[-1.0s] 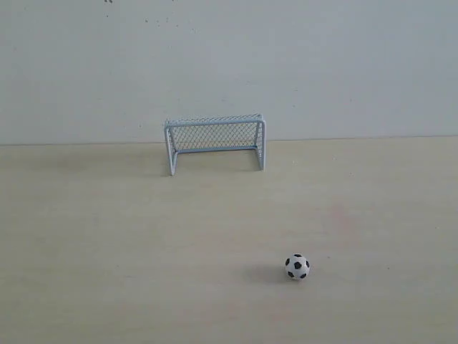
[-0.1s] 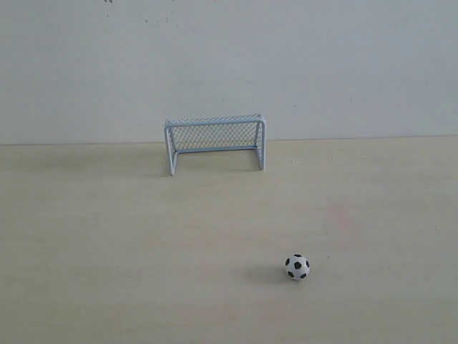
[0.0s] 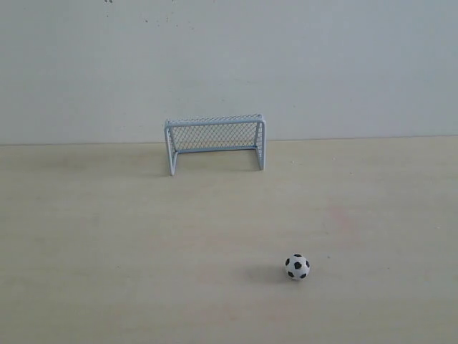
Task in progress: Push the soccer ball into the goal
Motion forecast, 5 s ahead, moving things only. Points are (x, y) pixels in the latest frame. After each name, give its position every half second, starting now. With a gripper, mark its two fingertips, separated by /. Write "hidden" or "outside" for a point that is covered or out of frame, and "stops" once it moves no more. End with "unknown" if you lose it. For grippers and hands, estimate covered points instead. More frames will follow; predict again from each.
black and white soccer ball: (297, 267) (297, 267) (297, 267) (297, 267) (297, 267) (297, 267) (297, 267) (297, 267) (297, 267) (241, 199) (200, 184)
robot's right gripper: outside outside outside (429, 180)/(429, 180) (368, 246)/(367, 245) (331, 276)/(331, 276) (317, 281)/(317, 281) (312, 279)/(312, 278) (317, 302)/(317, 302) (281, 144)/(281, 144) (318, 155)/(319, 154)

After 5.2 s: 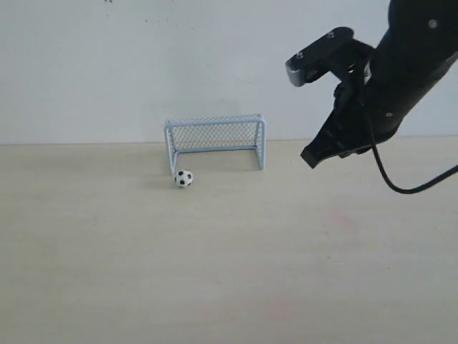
black and white soccer ball: (184, 178) (139, 211) (90, 248) (24, 303) hidden hidden hidden hidden hidden hidden hidden
robot's right gripper: (340, 152)/(340, 151) (397, 155)/(397, 155) outside outside outside outside outside outside outside outside outside

